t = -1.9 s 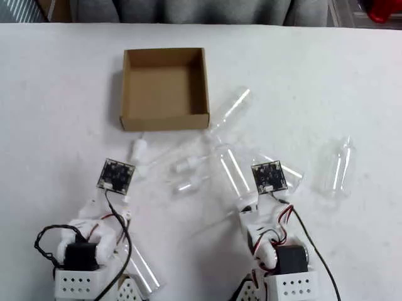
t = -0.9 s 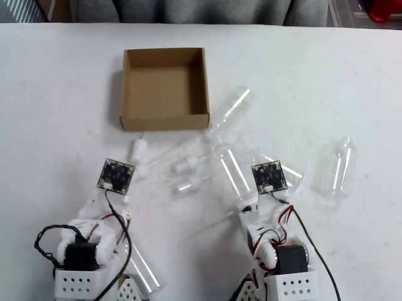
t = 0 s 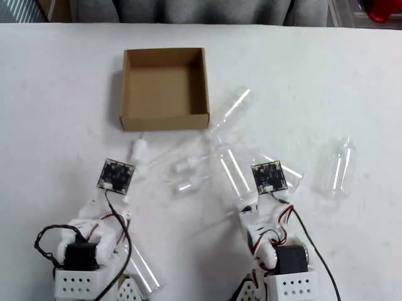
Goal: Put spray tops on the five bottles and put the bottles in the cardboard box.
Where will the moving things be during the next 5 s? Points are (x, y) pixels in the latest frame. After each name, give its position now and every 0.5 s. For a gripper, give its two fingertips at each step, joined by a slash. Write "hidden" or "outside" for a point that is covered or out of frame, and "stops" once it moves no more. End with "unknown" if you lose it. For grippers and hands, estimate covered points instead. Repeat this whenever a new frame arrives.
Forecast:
left gripper: (116, 202)/(122, 204) (116, 202)/(122, 204) (106, 191)/(112, 193) (100, 184)/(107, 186) (97, 176)/(104, 177) (84, 166)/(91, 166) (57, 162)/(64, 159) (39, 168)/(45, 164) stops
right gripper: (250, 206)/(257, 204) (250, 206)/(257, 204) (250, 206)/(257, 204) (250, 206)/(257, 204) (250, 206)/(257, 204) (251, 205)/(258, 204) (259, 188)/(267, 187) (247, 149)/(256, 147) (161, 189)/(178, 174) (129, 250)/(141, 226) (142, 277)/(146, 246)

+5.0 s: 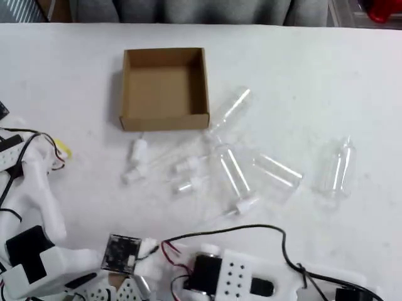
clear plastic bottle: (138, 265) (151, 258) (150, 248) (138, 239) (129, 215) (124, 202) stops
right gripper: (142, 277)/(146, 246) (151, 271)/(148, 249) (151, 262)/(148, 238) (147, 248)/(141, 227) (145, 218)/(136, 199) (148, 203)/(151, 178) (194, 172)/(203, 167) (215, 194)/(226, 185) (235, 201)/(250, 193) (242, 203)/(260, 197) (237, 199)/(256, 193)

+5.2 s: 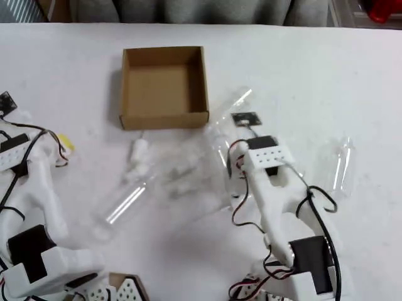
white spray top: (237, 203) (236, 203) (235, 202) (232, 201) (221, 199) (211, 197) (207, 196) stops
left gripper: (41, 163)/(46, 159) (41, 163)/(46, 159) (41, 163)/(46, 159) (41, 163)/(47, 159) (42, 163)/(47, 159) (42, 163)/(48, 159) (44, 162)/(50, 158) (46, 161)/(52, 158) (48, 161)/(54, 158) stops
right gripper: (234, 197)/(254, 191) (236, 198)/(252, 189) (238, 200)/(250, 187) (238, 201)/(246, 185) (231, 202)/(235, 184) (223, 202)/(223, 183) (230, 195)/(231, 180) (247, 185)/(253, 174) (263, 174)/(275, 169) (255, 156)/(269, 153) (231, 133)/(243, 130)

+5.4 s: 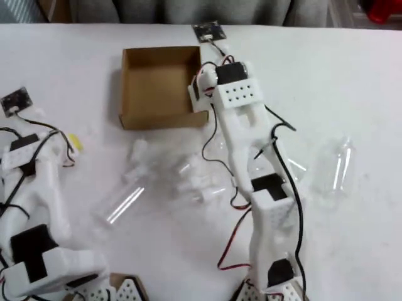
cardboard box: (164, 88) (164, 88) (164, 88) (164, 88) (164, 88) (178, 90) (193, 101) stops
clear plastic bottle: hidden hidden (228, 110) (228, 110) (228, 110) (240, 109) (249, 113) stops
clear plastic bottle: (227, 161) (227, 161) (227, 161) (227, 161) (227, 161) (235, 166) (242, 176) stops
left gripper: (50, 161)/(57, 157) (55, 154)/(62, 151) (62, 139)/(69, 137) (87, 108)/(101, 107) (105, 100)/(118, 101) (126, 103)/(134, 104) (142, 108)/(149, 110) (139, 115)/(146, 117) (123, 126)/(130, 129) (117, 167)/(129, 181) (115, 192)/(130, 212)
right gripper: (211, 115)/(223, 112) (245, 135)/(256, 133) (270, 163)/(282, 161) (273, 206)/(284, 202) (274, 218)/(284, 214) stops

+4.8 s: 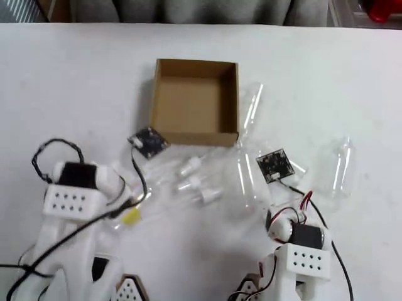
clear plastic bottle: (129, 206) (129, 204) (129, 203) (129, 202) (126, 201) stops
white spray top: (206, 196) (206, 196) (206, 196) (206, 196) (206, 196) (206, 196) (206, 196) (206, 196) (204, 200) (202, 205) (206, 208)
left gripper: (113, 191)/(129, 212) (118, 192)/(133, 212) (122, 193)/(137, 212) (126, 194)/(140, 211) (122, 192)/(136, 208) (120, 190)/(133, 207) stops
right gripper: (273, 220)/(283, 216) (273, 220)/(283, 216) (272, 220)/(282, 216) (272, 220)/(282, 216) (256, 199)/(265, 195) (231, 182)/(240, 178) (218, 189)/(229, 185) (215, 187)/(231, 183) (209, 190)/(226, 186) (205, 194)/(222, 189) (203, 201)/(220, 195)

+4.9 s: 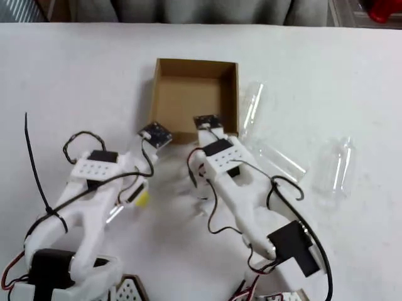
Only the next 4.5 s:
clear plastic bottle: (122, 201) (122, 201) (122, 201) (122, 201) (122, 201) (122, 201) (122, 201) (122, 201) (122, 201) (118, 192)
white spray top: (206, 208) (208, 215) (207, 223) (207, 224) (207, 224) (208, 225) hidden hidden (200, 124) (210, 117)
left gripper: (119, 190)/(133, 207) (119, 190)/(133, 207) (119, 190)/(133, 207) (119, 190)/(133, 207) (119, 190)/(133, 207) (119, 190)/(133, 207) (119, 190)/(133, 207) (119, 190)/(133, 207) (119, 190)/(133, 207) (111, 185)/(127, 200)
right gripper: (205, 198)/(222, 193) (200, 208)/(217, 198) (203, 202)/(218, 193) (201, 203)/(217, 195) (196, 229)/(216, 216) (194, 237)/(217, 225) (203, 218)/(222, 210) (216, 190)/(230, 184) (204, 151)/(218, 145) (201, 120)/(217, 122)

